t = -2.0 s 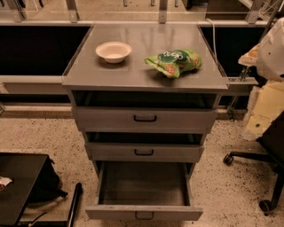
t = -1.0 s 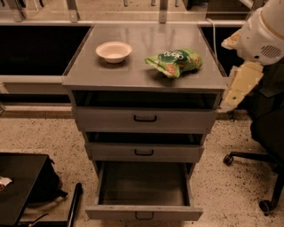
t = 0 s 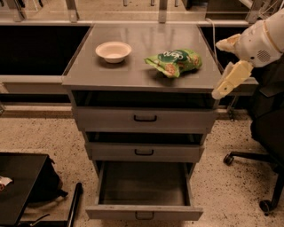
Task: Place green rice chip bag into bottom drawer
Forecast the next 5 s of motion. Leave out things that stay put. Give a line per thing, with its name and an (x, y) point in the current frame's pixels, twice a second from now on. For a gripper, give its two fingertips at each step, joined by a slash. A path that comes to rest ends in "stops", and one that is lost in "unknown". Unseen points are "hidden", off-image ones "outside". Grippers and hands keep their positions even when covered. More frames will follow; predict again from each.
robot gripper: (215, 96)/(217, 45) (208, 90)/(211, 40) (193, 71)/(200, 24) (186, 62)/(196, 16) (175, 65)/(185, 21) (163, 76)/(170, 38) (159, 80)/(166, 43) (166, 79)/(175, 42) (166, 80)/(176, 43) (164, 83)/(172, 47) (162, 85)/(167, 51)

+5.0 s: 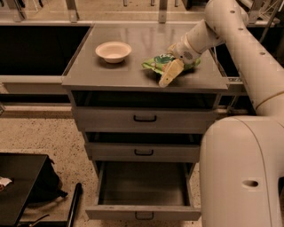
green rice chip bag: (171, 63) (171, 64) (170, 64) (171, 63) (171, 63) (178, 64) (188, 62) (188, 78) (179, 98) (178, 103) (177, 109)
robot gripper: (162, 85)/(167, 51) (161, 83)/(165, 54) (160, 80)/(163, 58) (162, 74)/(162, 62) (162, 73)/(162, 61) (169, 73)/(170, 62) (179, 70)/(180, 58) (180, 85)/(181, 73) (173, 103)/(173, 91) (173, 110)/(173, 96) (173, 116)/(173, 101)

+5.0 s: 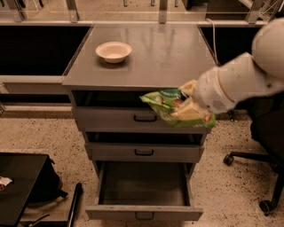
green rice chip bag: (177, 109) (168, 129) (158, 143) (145, 160) (133, 176) (135, 175) (138, 174) (146, 179) (153, 180) (158, 181) (157, 181)
robot gripper: (173, 116)/(173, 101) (164, 139)/(165, 121) (154, 153)/(155, 136) (142, 169)/(143, 154) (131, 186)/(131, 172) (133, 184)/(134, 170) (134, 181)/(137, 169) (144, 186)/(146, 174) (150, 187)/(153, 176) (154, 187)/(157, 177) (154, 187)/(157, 177)

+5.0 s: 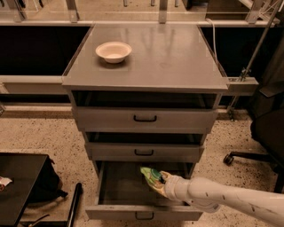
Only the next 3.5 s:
green rice chip bag: (157, 181) (153, 182) (148, 182) (147, 183) (146, 183) (146, 184) (143, 187) (142, 194)
robot gripper: (154, 187)/(157, 177) (150, 188)/(153, 178) (146, 189)/(149, 179) (145, 190)/(148, 180) (144, 190)/(147, 180) (143, 191)/(147, 180) (139, 193)/(147, 178) (138, 200)/(154, 172)

